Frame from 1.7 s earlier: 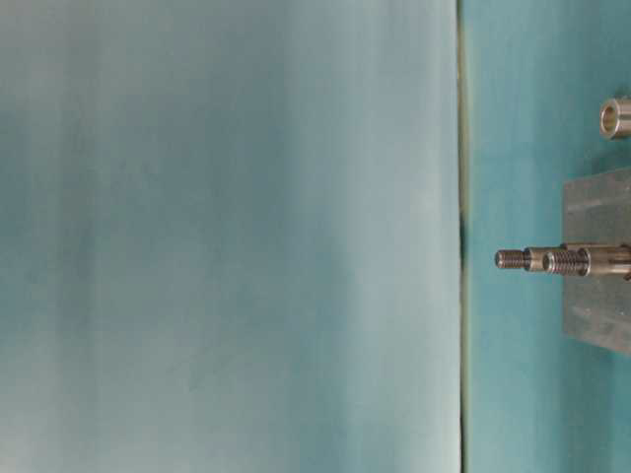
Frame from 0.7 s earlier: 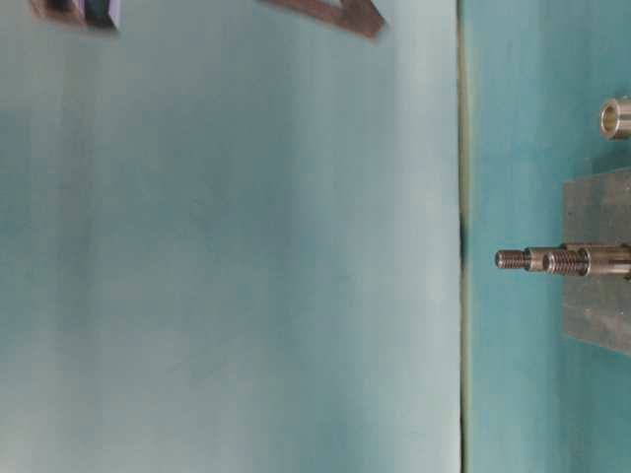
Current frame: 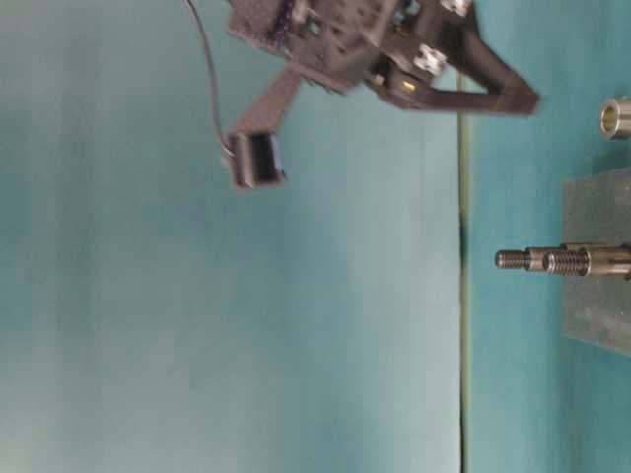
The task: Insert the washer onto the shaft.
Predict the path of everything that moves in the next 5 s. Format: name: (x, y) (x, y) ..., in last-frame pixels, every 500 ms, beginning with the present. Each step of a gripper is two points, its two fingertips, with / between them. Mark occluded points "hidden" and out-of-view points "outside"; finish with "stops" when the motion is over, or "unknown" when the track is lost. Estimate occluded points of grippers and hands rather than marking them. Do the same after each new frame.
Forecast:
metal ring washer: (616, 118) (616, 118) (596, 132) (545, 166) (495, 200) (471, 229) (483, 250) (488, 258) (493, 257) (521, 258) (535, 259)
black robot gripper: (537, 104)/(525, 101) (595, 112)/(586, 110) (610, 132)/(603, 130) (559, 169)/(552, 167) (508, 206)/(502, 203) (484, 236)/(478, 233) (497, 257)/(491, 254) (502, 265)/(496, 262) (508, 264)/(503, 261) (520, 260)/(514, 258) (532, 258)/(526, 256)

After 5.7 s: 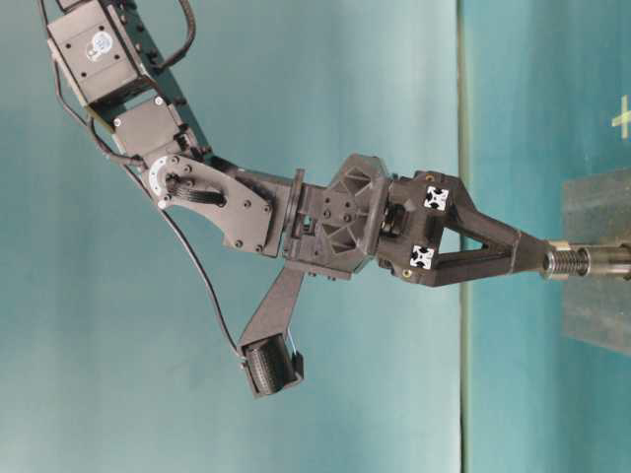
larger metal ring washer: hidden hidden hidden hidden hidden hidden (501, 223) (523, 263) (552, 262) (574, 265) (579, 265)
black robot gripper: (550, 256)/(544, 254) outside outside outside outside outside (513, 213)/(505, 212) (538, 257)/(530, 255) (572, 255)/(563, 253) (594, 251)/(584, 251) (614, 250)/(598, 250)

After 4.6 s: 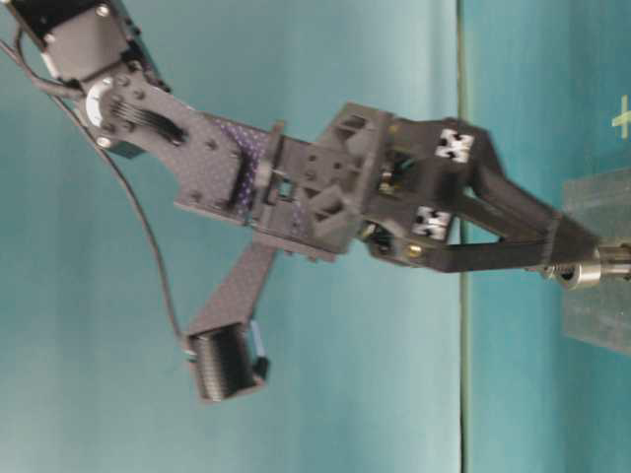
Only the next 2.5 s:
larger metal ring washer: (578, 265) (579, 265) (587, 263) (611, 263) (616, 263) (616, 263)
black robot gripper: (597, 250)/(588, 250) (617, 250)/(600, 250) (620, 276)/(604, 270) (628, 251)/(617, 251) (594, 234)/(583, 235) (546, 229)/(527, 227)

